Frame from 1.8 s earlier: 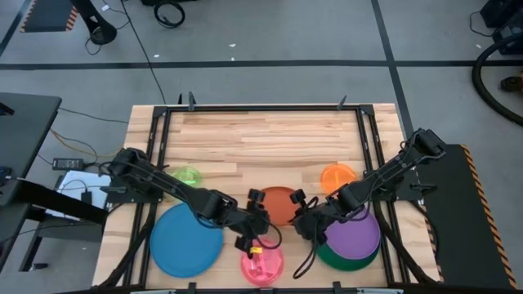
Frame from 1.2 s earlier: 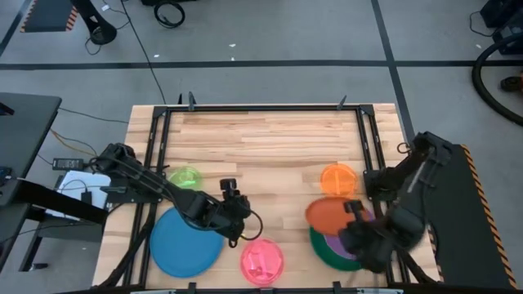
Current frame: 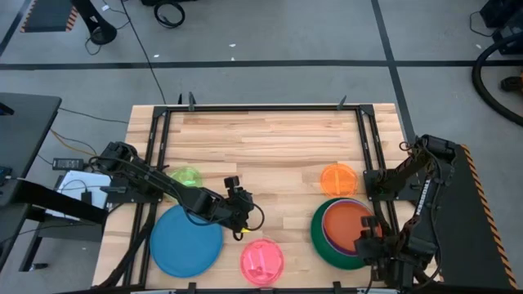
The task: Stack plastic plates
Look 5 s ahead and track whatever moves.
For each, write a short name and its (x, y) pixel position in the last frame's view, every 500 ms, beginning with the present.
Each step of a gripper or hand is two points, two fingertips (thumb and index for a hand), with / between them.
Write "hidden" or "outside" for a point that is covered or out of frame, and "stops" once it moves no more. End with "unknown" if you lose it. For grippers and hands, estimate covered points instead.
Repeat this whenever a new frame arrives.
terracotta plate: (349, 226) (348, 224) (348, 223) (349, 224) (349, 224) (349, 224) (349, 224) (349, 224) (344, 220) (323, 213) (298, 205)
purple plate: (350, 228) (349, 226) (348, 224) (349, 224) (349, 224) (349, 224) (349, 224) (349, 224) (344, 220) (323, 213) (298, 205)
dark green plate: (346, 234) (346, 233) (346, 232) (346, 232) (346, 232) (346, 232) (346, 232) (346, 232) (342, 228) (323, 220) (300, 210)
robot's left gripper: (252, 194)/(254, 204) (253, 198)/(255, 209) (255, 195)/(257, 206) (260, 198)/(262, 209) (252, 225)/(252, 237) (235, 244)/(234, 256) (230, 250)/(229, 263) (231, 249)/(230, 262) (231, 249)/(230, 262) (232, 248)/(231, 260) (233, 244)/(233, 256)
robot's right gripper: (356, 253)/(355, 243) (350, 255)/(347, 240) (337, 247)/(336, 233) (342, 281)/(339, 266) (341, 288)/(344, 274) (332, 276)/(336, 265) (318, 264)/(321, 253) (320, 255)/(322, 244) (320, 254)/(322, 246) (311, 253)/(311, 249) (301, 247)/(300, 245)

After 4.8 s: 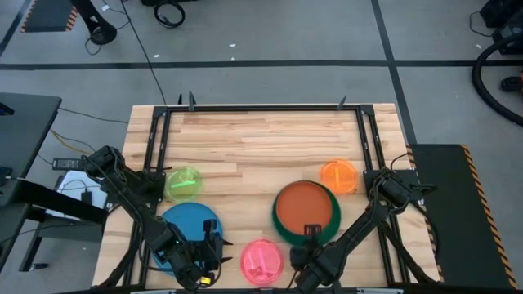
terracotta plate: (304, 207) (288, 201) (272, 194) (262, 190) (261, 190) (261, 190) (261, 190) (262, 190) (257, 185) (239, 184) (216, 194)
purple plate: (304, 208) (288, 201) (272, 194) (262, 190) (261, 190) (261, 190) (261, 190) (262, 190) (257, 186) (239, 185) (216, 195)
dark green plate: (306, 213) (291, 206) (276, 199) (267, 195) (266, 195) (266, 196) (266, 196) (266, 195) (262, 191) (244, 191) (220, 203)
robot's left gripper: (233, 245)/(232, 258) (236, 238)/(237, 250) (246, 221)/(248, 232) (265, 199)/(268, 209) (268, 191)/(272, 201) (258, 200)/(261, 210) (273, 222)/(275, 233) (272, 221)/(273, 231) (267, 218)/(268, 222) (257, 213)/(257, 215) (226, 231)/(227, 233)
robot's right gripper: (306, 250)/(306, 248) (282, 235)/(282, 233) (287, 230)/(285, 222) (297, 208)/(300, 200) (296, 205)/(298, 198) (288, 215)/(288, 207) (290, 218)/(289, 210) (292, 221)/(292, 212) stops

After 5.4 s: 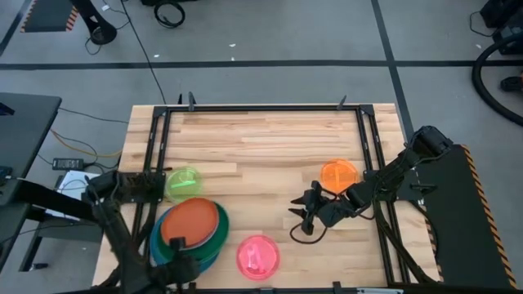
translucent light green plate: (184, 184) (184, 184) (184, 184) (184, 184) (184, 184) (184, 184) (184, 184) (183, 185) (183, 185) (194, 190) (227, 211)
robot's left gripper: (201, 260)/(201, 263) (193, 268)/(193, 270) (188, 266)/(189, 275) (209, 252)/(211, 262) (229, 197)/(232, 205) (207, 177)/(212, 183) (204, 180)/(211, 184) (193, 182)/(201, 185) (195, 183)/(199, 185) (213, 185)/(213, 186) (243, 194)/(243, 194)
robot's right gripper: (289, 210)/(291, 202) (288, 209)/(290, 202) (286, 212)/(288, 205) (285, 218)/(285, 210) (292, 234)/(291, 225) (296, 236)/(294, 227) (289, 220)/(288, 212) (288, 218)/(287, 209) stops

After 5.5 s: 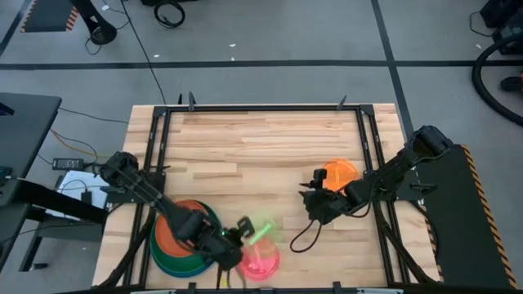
translucent pink plate: (257, 257) (257, 257) (264, 256) (271, 246) stops
translucent light green plate: (260, 233) (260, 257) (263, 252) (270, 241) stops
translucent orange plate: (338, 176) (338, 176) (338, 176) (338, 176) (338, 176) (338, 176) (330, 185) (310, 207) (289, 230) (280, 253) (271, 250)
robot's left gripper: (243, 244)/(242, 244) (242, 263)/(242, 263) (245, 263)/(245, 263) (253, 250)/(251, 251) (256, 246)/(251, 254) (247, 235)/(241, 250) (235, 240)/(230, 255) (229, 233)/(226, 248) (231, 218)/(230, 233) (240, 213)/(237, 227) (235, 203)/(232, 216)
robot's right gripper: (299, 192)/(300, 184) (305, 189)/(306, 181) (320, 200)/(322, 192) (334, 198)/(338, 190) (327, 195)/(332, 188) (326, 193)/(331, 186) (330, 192)/(332, 186) (331, 187)/(331, 187) (309, 211)/(309, 211) (302, 264)/(302, 264) (291, 258)/(291, 258)

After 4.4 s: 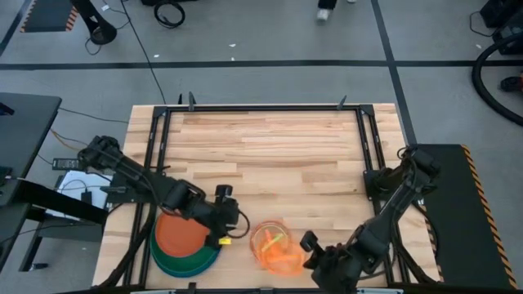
translucent pink plate: (270, 242) (270, 242) (269, 243) (269, 241) (269, 241) (270, 241) (266, 232) (243, 227) (208, 227) (180, 226) (182, 225)
translucent light green plate: (270, 242) (270, 242) (269, 243) (269, 241) (269, 241) (270, 241) (266, 231) (243, 227) (208, 226) (180, 225) (182, 225)
translucent orange plate: (282, 254) (273, 251) (269, 246) (269, 243) (269, 241) (270, 241) (266, 231) (243, 226) (208, 226) (180, 225) (182, 225)
hand on the left: outside outside outside (447, 20)/(443, 38) (488, 69)/(480, 83) outside outside outside outside outside outside
robot's left gripper: (238, 215)/(236, 229) (235, 203)/(233, 216) (233, 207)/(231, 220) (245, 234)/(240, 248) (259, 252)/(255, 265) (261, 251)/(257, 262) (260, 247)/(259, 249) (257, 246)/(257, 246) (196, 246)/(196, 246) (189, 239)/(189, 239) (194, 242)/(195, 246)
robot's right gripper: (303, 266)/(303, 266) (291, 258)/(291, 258) (288, 254)/(288, 254) (289, 253)/(287, 251) (295, 248)/(290, 240) (299, 247)/(296, 237) (303, 254)/(301, 244) (324, 265)/(324, 254) (323, 264)/(324, 253) (314, 253)/(315, 242) (308, 246)/(309, 235)

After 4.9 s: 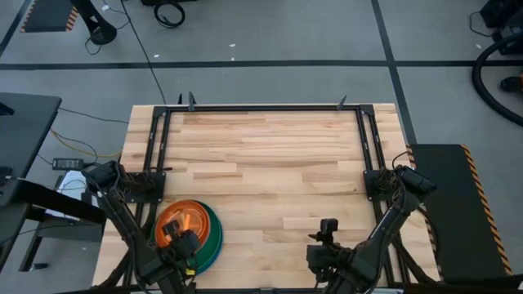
robot's left gripper: (194, 242)/(194, 244) (207, 220)/(212, 232) (212, 217)/(217, 225) (209, 221)/(212, 230) (210, 219)/(213, 228) (212, 224)/(214, 233) (230, 185)/(232, 194) (226, 148)/(227, 152) (208, 137)/(208, 138) (193, 140)/(193, 140) (197, 149)/(197, 149)
robot's right gripper: (309, 246)/(310, 235) (301, 243)/(303, 231) (297, 251)/(299, 239) (291, 249)/(293, 237) (287, 249)/(287, 237) (280, 257)/(280, 245) (258, 202)/(259, 190) (287, 149)/(289, 142) (304, 142)/(305, 140) (316, 143)/(316, 143) (318, 162)/(318, 162)

